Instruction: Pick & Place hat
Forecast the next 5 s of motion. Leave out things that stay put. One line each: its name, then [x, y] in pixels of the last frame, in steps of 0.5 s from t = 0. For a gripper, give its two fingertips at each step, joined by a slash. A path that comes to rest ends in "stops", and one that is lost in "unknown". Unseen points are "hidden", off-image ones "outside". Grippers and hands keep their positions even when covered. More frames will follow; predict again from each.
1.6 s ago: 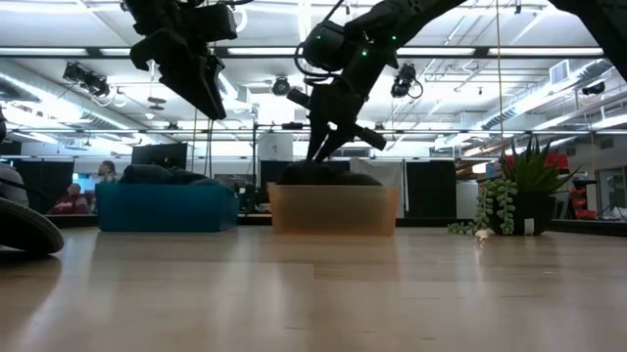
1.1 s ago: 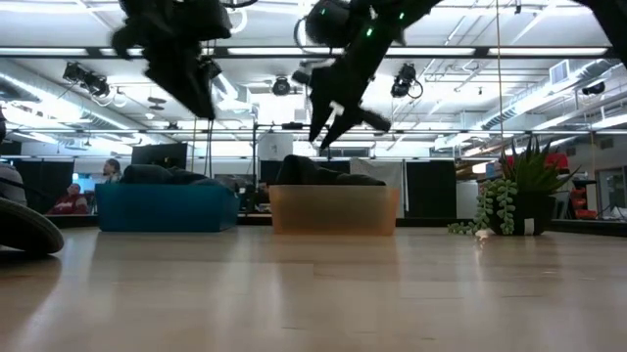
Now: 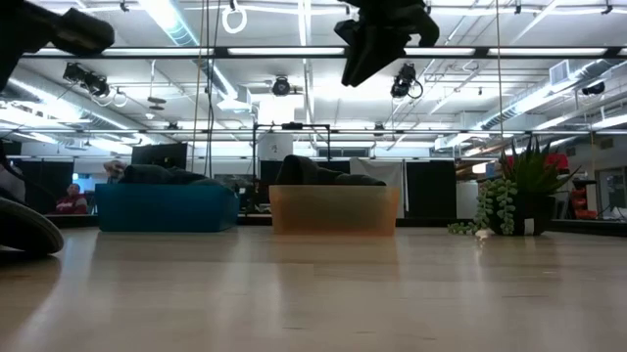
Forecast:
dark baseball cap: [20, 225] [18, 226] [16, 226] [52, 208] [146, 160] [245, 110] [285, 133] [325, 156] [319, 170] [315, 165] [315, 165]
dark fabric hat: [329, 190] [329, 190] [329, 190] [329, 190] [329, 190] [329, 190] [330, 194] [330, 198] [318, 199] stops
orange plastic bin: [334, 209] [334, 209] [334, 209] [334, 209] [334, 209] [334, 209] [334, 209] [334, 209] [322, 208] stops
robot's left gripper: outside outside outside outside [58, 182]/[49, 182] [240, 108]/[241, 108] [291, 106]/[293, 104] [309, 153]/[311, 152] [303, 165]/[307, 163] [303, 144]/[313, 138] [288, 56]/[294, 48]
robot's right gripper: [350, 85]/[343, 84] [346, 80]/[339, 79] [341, 77]/[334, 76] [355, 85]/[347, 85] [418, 96]/[409, 100] [464, 92]/[453, 98] [520, 163]/[508, 167] [519, 159]/[507, 164] [510, 158]/[499, 162] [471, 157]/[462, 158] [360, 74]/[360, 74]

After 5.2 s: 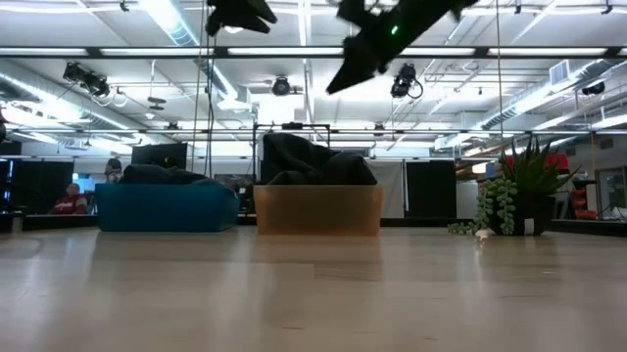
dark fabric hat: [315, 198] [315, 199] [325, 201] [330, 199] stops
orange plastic bin: [318, 209] [318, 209] [329, 209] [334, 210] stops
robot's left gripper: [270, 32]/[275, 23] [255, 32]/[260, 23] [250, 38]/[255, 30] [234, 28]/[238, 20] [159, 15]/[158, 6] [156, 25]/[152, 16] [157, 26]/[150, 16] [169, 70]/[162, 61] [171, 99]/[166, 91] stops
robot's right gripper: [329, 88]/[330, 87] [317, 175]/[318, 175] [334, 203]/[334, 203] [354, 94]/[354, 94] [415, 62]/[414, 63] [445, 68]/[444, 70] [472, 73]/[471, 75] [475, 99]/[474, 101] [476, 113]/[475, 115] stops

